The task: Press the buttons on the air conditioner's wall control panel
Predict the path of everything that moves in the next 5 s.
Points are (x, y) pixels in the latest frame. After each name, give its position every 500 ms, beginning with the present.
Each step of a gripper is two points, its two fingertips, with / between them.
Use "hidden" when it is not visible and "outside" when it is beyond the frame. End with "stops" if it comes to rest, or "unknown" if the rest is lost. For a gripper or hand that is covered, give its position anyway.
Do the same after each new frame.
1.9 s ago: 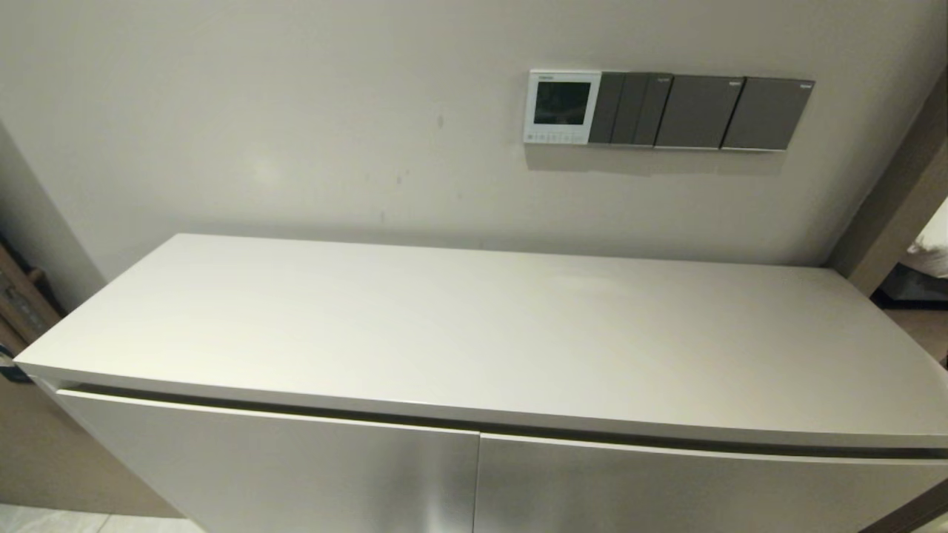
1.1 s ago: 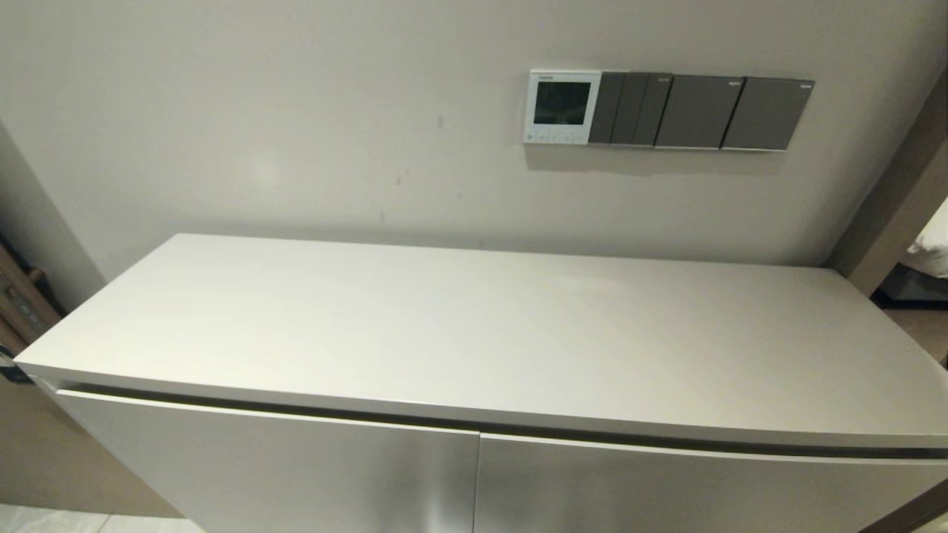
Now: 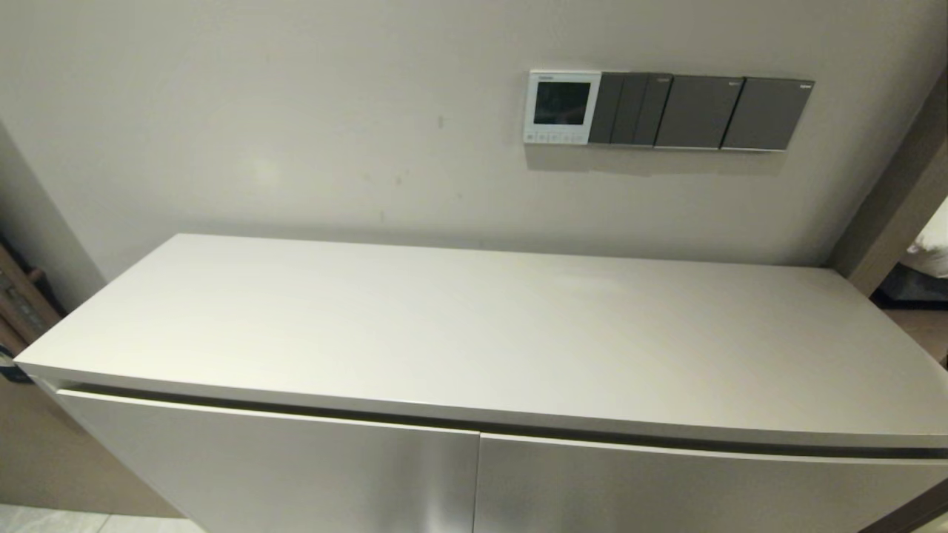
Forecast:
robot's right gripper: outside outside outside (830, 158)/(834, 159) (760, 153)/(763, 153) (684, 150)/(687, 150) (625, 140)/(628, 140) (592, 142)/(594, 142) (584, 146)/(586, 146) (584, 139)/(587, 140) (588, 134)/(590, 134)

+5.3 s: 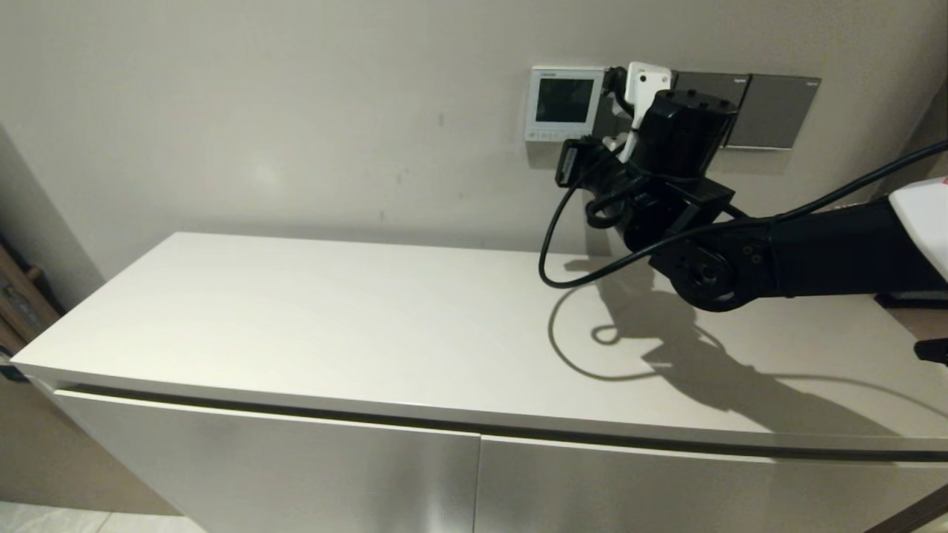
robot's right gripper: (584, 131)/(586, 132) (582, 132)/(585, 132) (583, 127)/(585, 127) (577, 116)/(579, 116) (558, 121)/(561, 121) (550, 129)/(553, 129) (546, 135)/(549, 135) (546, 136)/(548, 137) (547, 131)/(549, 131) stops

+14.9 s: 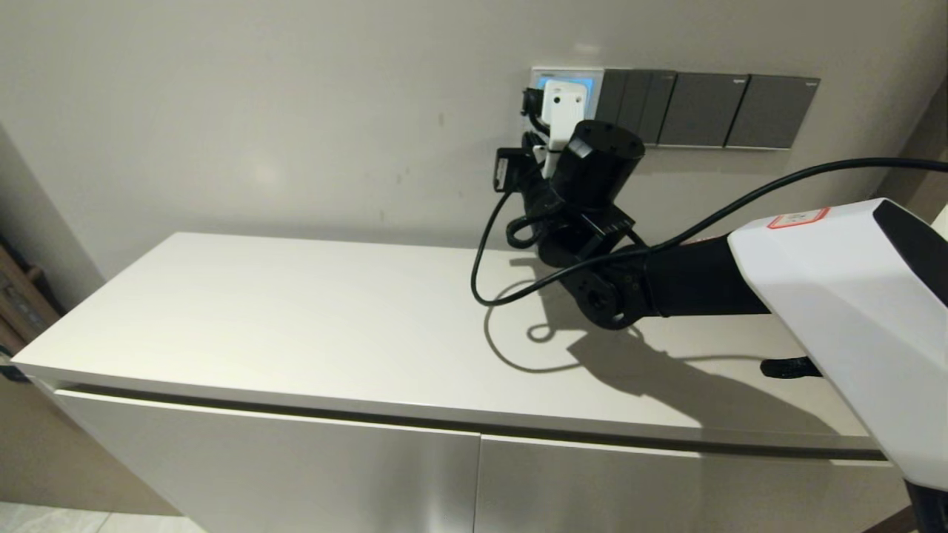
robot's right gripper: (528, 128)/(531, 128) (527, 131)/(529, 131) (525, 131)/(528, 131) (528, 126)/(530, 126) (529, 127)/(532, 127) (531, 129)/(533, 129) (531, 129)/(533, 129) (532, 122)/(534, 122) (554, 118)/(556, 118) (601, 137)/(604, 137) (694, 151)/(697, 151)

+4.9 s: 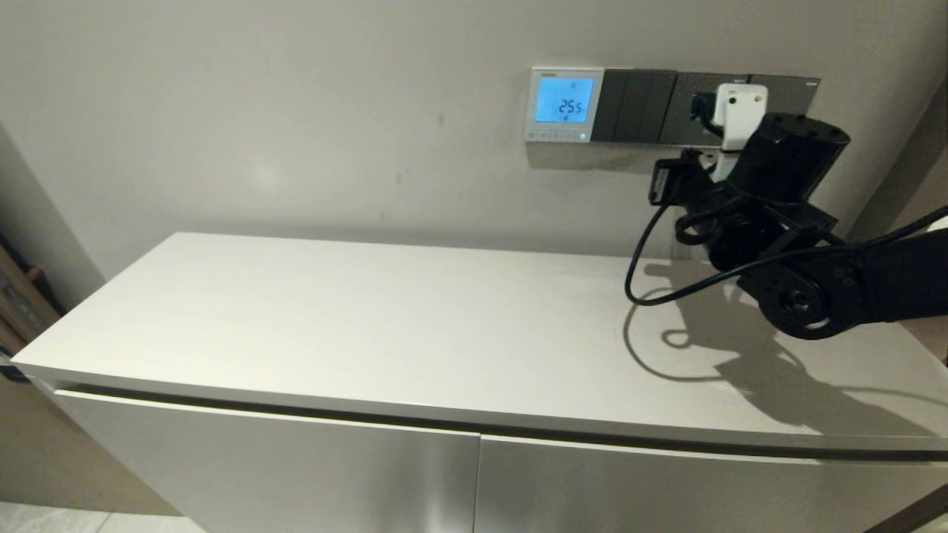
robot's right gripper: (684, 148)/(686, 148) (733, 158)/(736, 158) (755, 195)/(758, 195) (790, 212)/(794, 213) (834, 236)/(838, 237) (931, 277)/(936, 278) outside outside outside outside outside

